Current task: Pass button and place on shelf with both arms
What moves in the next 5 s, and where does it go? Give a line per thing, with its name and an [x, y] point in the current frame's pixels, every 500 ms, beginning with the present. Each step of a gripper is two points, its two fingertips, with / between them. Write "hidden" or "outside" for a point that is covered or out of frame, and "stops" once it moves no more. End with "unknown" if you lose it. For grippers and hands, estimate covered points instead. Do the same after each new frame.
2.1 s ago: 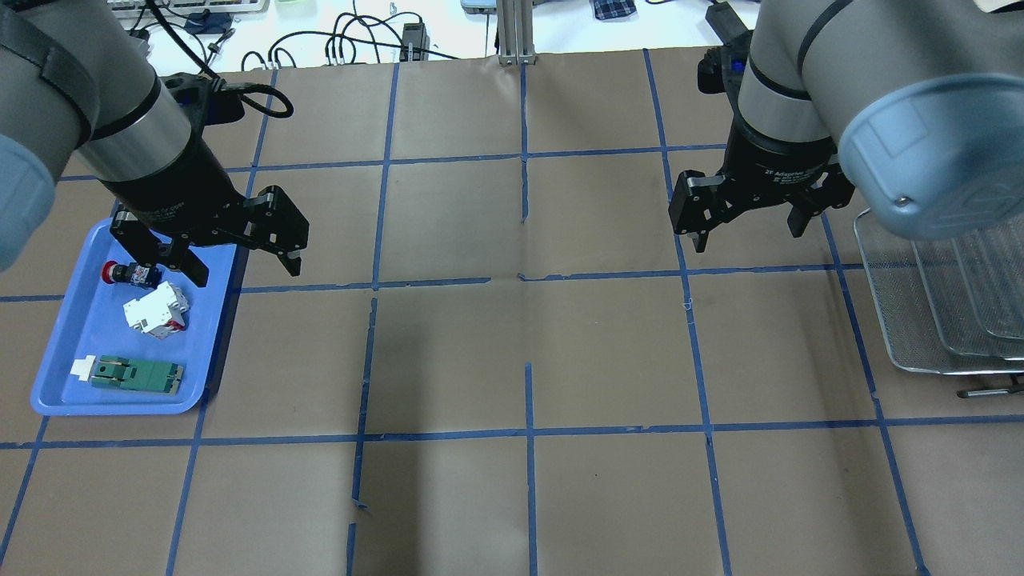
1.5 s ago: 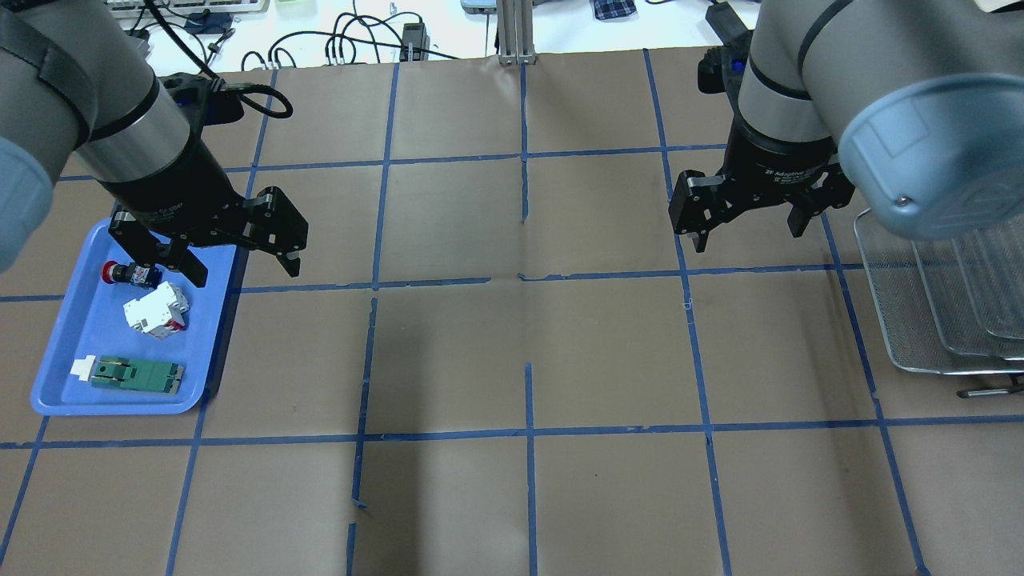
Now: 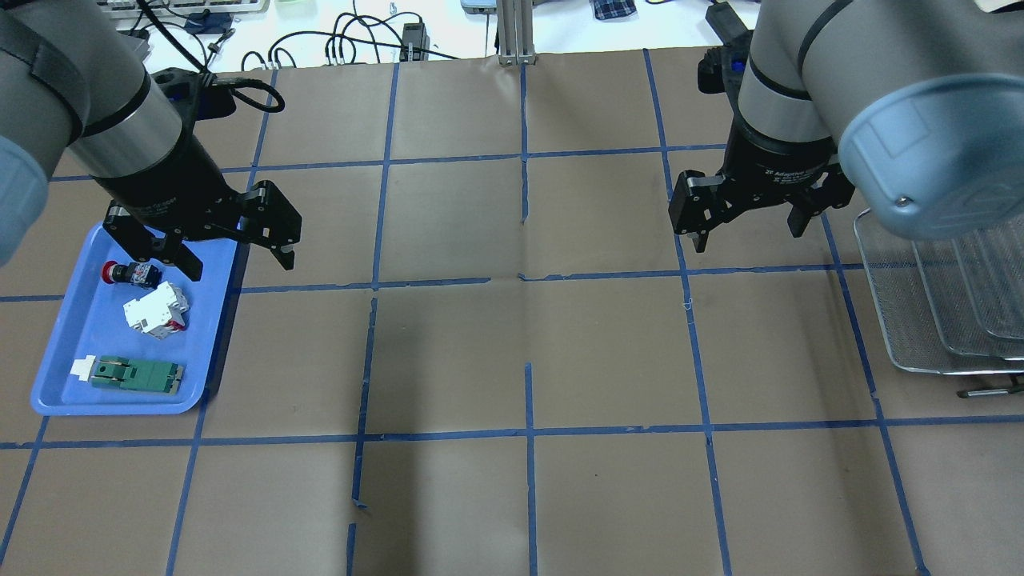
robot's left gripper: [205, 274]/[289, 263] [200, 268]/[283, 256] [143, 253]/[224, 229] [61, 265]/[126, 215] [46, 289]/[84, 232] [47, 290]/[73, 237] [59, 285]/[83, 236] [79, 294]/[102, 248] [91, 299]/[113, 254] [102, 305]/[124, 262] [117, 285]/[125, 268]

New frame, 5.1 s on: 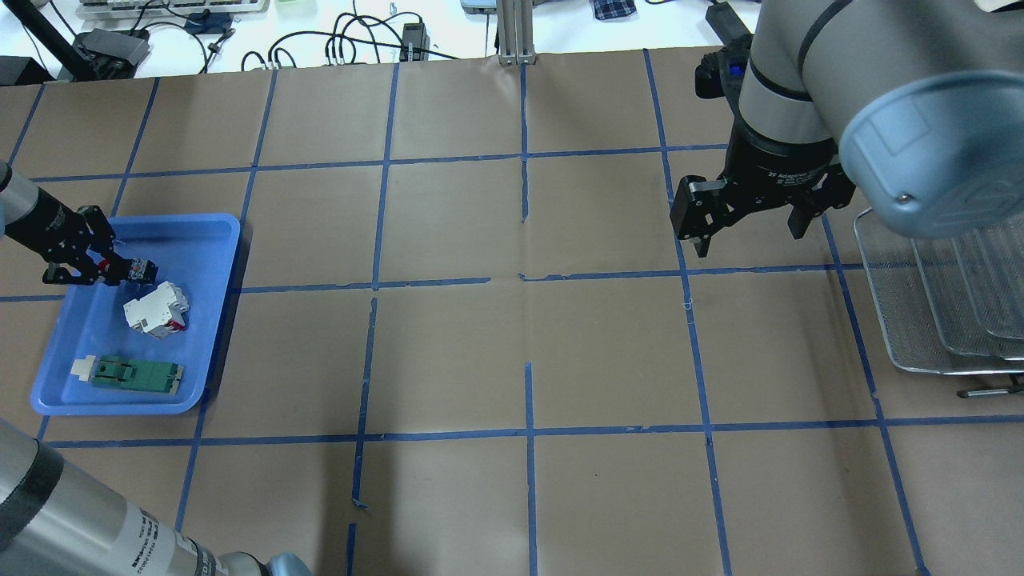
red-capped push button: [128, 272] [173, 237] [218, 203] [329, 201] [449, 207] [507, 215] [543, 220] [574, 227] [590, 232] stops
robot's left gripper: [115, 282]/[123, 266] [115, 261]/[123, 244] [191, 220]/[198, 202] [322, 211]/[327, 190] [436, 232]/[438, 210] [490, 240]/[490, 218] [529, 248]/[529, 226] [557, 253]/[555, 230] [573, 258]/[571, 236] stops
robot's right gripper: [703, 250]/[791, 233] [703, 250]/[791, 233] [704, 248]/[792, 232] [737, 225]/[830, 213] [832, 205]/[922, 199] [844, 229]/[907, 234] [761, 199]/[798, 224] [676, 181]/[702, 219] [634, 194]/[659, 244] [593, 213]/[622, 263] [586, 223]/[610, 262]

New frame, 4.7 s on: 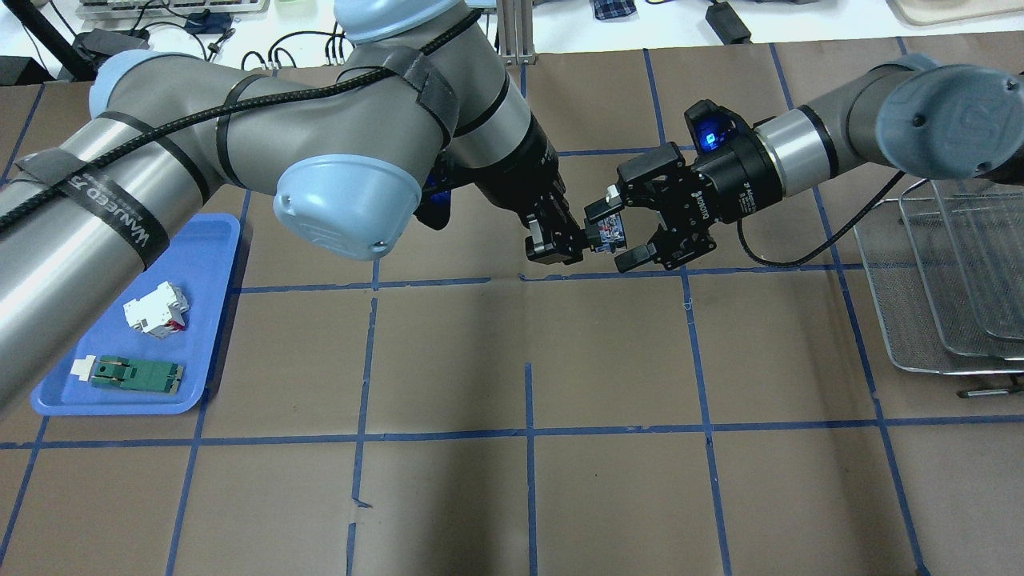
red-capped push button: [592, 234] [592, 234] [590, 234] [586, 234] [622, 219] [776, 204] [933, 206] [969, 246] [1004, 286] [1014, 298] [1014, 298]
robot's left gripper: [574, 260]/[572, 237] [575, 257]/[572, 235] [572, 258]/[569, 232] [554, 250]/[547, 192] [437, 206]/[445, 156] [252, 204]/[310, 155] [197, 216]/[282, 194] [160, 251]/[251, 243] [171, 273]/[260, 265] [176, 274]/[265, 265] [184, 274]/[272, 263]
robot's right gripper: [586, 218]/[615, 265] [587, 231]/[602, 255] [589, 230]/[601, 249] [588, 226]/[599, 244] [621, 210]/[636, 224] [784, 197]/[805, 203] [979, 186]/[1010, 185] outside outside outside [915, 173]/[998, 154]

